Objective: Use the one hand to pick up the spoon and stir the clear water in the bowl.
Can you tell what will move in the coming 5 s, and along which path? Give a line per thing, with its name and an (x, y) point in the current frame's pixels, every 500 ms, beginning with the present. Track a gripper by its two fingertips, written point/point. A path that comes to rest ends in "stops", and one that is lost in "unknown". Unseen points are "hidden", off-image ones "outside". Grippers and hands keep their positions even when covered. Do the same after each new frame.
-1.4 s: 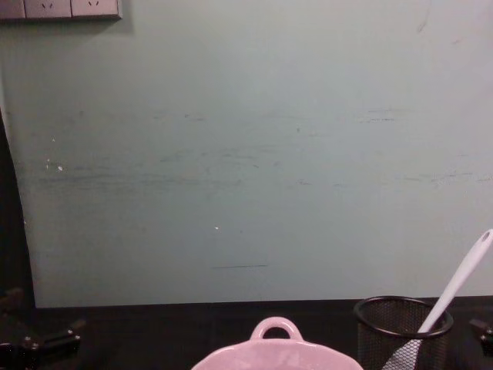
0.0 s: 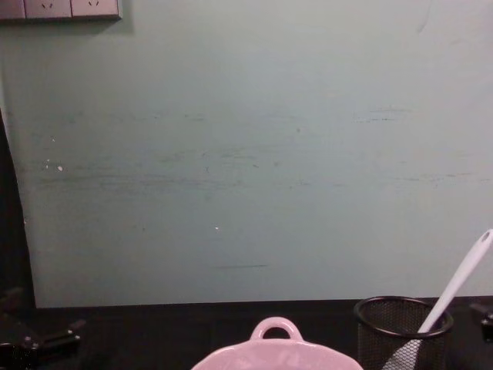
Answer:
white silicone spatula: (433, 317) (433, 317) (433, 317) (433, 317) (433, 317) (433, 317) (434, 316) (431, 308) (418, 267) (422, 208) (355, 151)
robot's right gripper: (475, 312)/outside (474, 286)/outside (448, 257)/outside (432, 248)/(490, 272) (425, 246)/(484, 269) (433, 249)/(475, 265) (449, 255)/(463, 260) (452, 255)/(460, 258) (421, 195)/(430, 195) (413, 135)/(422, 133) (348, 73)/(357, 71)

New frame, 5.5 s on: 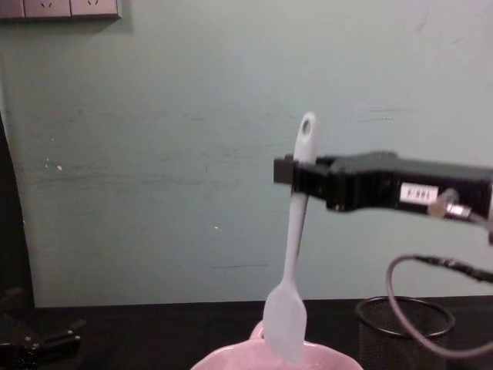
white silicone spatula: (293, 244) (289, 263) (286, 283) (283, 302) (263, 310) (243, 318) (263, 317) (299, 311) (289, 307) (280, 304) (281, 301)
robot's right gripper: (280, 166)/(288, 164) (252, 221)/(259, 218) (224, 244)/(231, 240) (264, 233)/(270, 229) (268, 256)/(274, 251) (221, 258)/(228, 254) (246, 237)/(254, 233) (286, 240)/(294, 236) (260, 258)/(268, 254) (220, 250)/(229, 246) (265, 233)/(273, 229)

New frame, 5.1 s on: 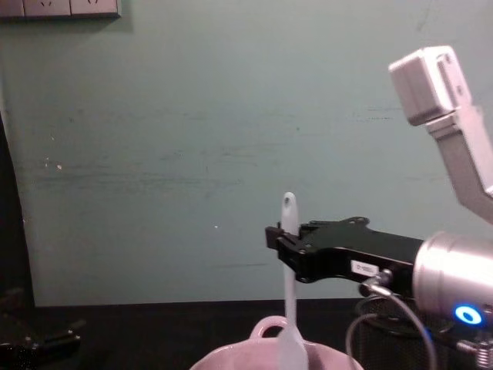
white silicone spatula: (290, 302) (299, 330) (240, 333) (261, 338) (283, 342) (273, 345) (232, 333) (255, 306) (292, 304) (284, 328) (243, 320)
robot's right gripper: (273, 235)/(281, 230) (277, 253)/(285, 248) (224, 251)/(233, 248) (251, 241)/(259, 238) (288, 249)/(297, 245) (252, 263)/(261, 260) (217, 251)/(227, 248) (245, 229)/(253, 226) (284, 227)/(293, 224) (266, 252)/(275, 249) (225, 236)/(235, 234)

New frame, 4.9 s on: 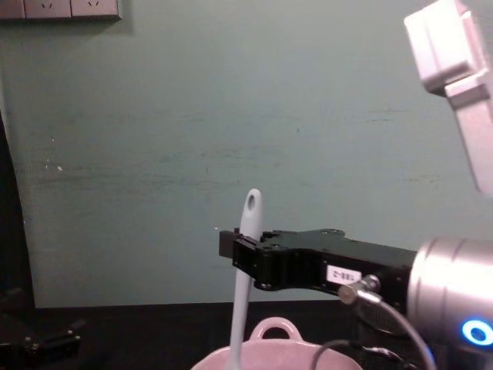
white silicone spatula: (238, 325) (265, 301) (304, 297) (290, 321) (289, 320) (294, 311) (314, 321) (283, 339) (230, 342) (267, 311) (298, 312)
robot's right gripper: (227, 242)/(236, 239) (249, 224)/(258, 222) (290, 222)/(298, 218) (280, 238)/(290, 235) (227, 255)/(237, 252) (251, 232)/(260, 230) (298, 245)/(306, 242) (268, 254)/(277, 251) (220, 257)/(230, 253) (247, 233)/(256, 230) (287, 239)/(296, 236)

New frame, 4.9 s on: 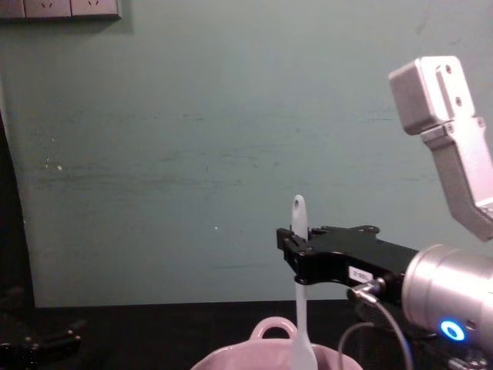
white silicone spatula: (301, 305) (286, 341) (246, 341) (282, 324) (297, 336) (266, 348) (299, 292) (334, 246) (377, 233) (419, 221) (444, 219)
robot's right gripper: (283, 235)/(292, 232) (266, 263)/(275, 259) (222, 265)/(232, 262) (257, 249)/(266, 246) (276, 262)/(285, 258) (251, 267)/(261, 263) (292, 205)/(302, 204) (338, 164)/(348, 165) (380, 138)/(390, 141) (445, 132)/(454, 135) (460, 148)/(470, 151)

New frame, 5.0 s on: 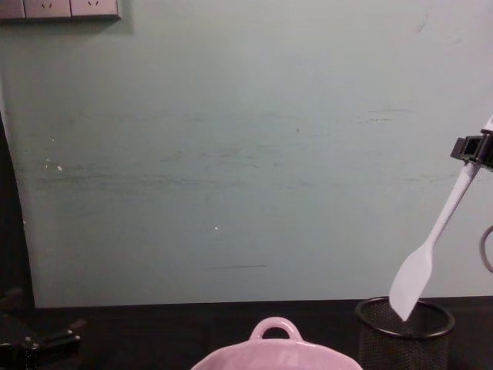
white silicone spatula: (444, 219) (433, 244) (425, 284) (426, 309) (429, 312) (432, 314) (436, 317) stops
robot's right gripper: (460, 148)/(470, 151) (454, 178)/(463, 182) (449, 215)/(457, 220) (449, 239)/(458, 244) (449, 243)/(457, 248) (447, 242)/(458, 248) (431, 235)/(470, 254) (422, 230)/(481, 260) (432, 233)/outside (490, 234)/outside outside

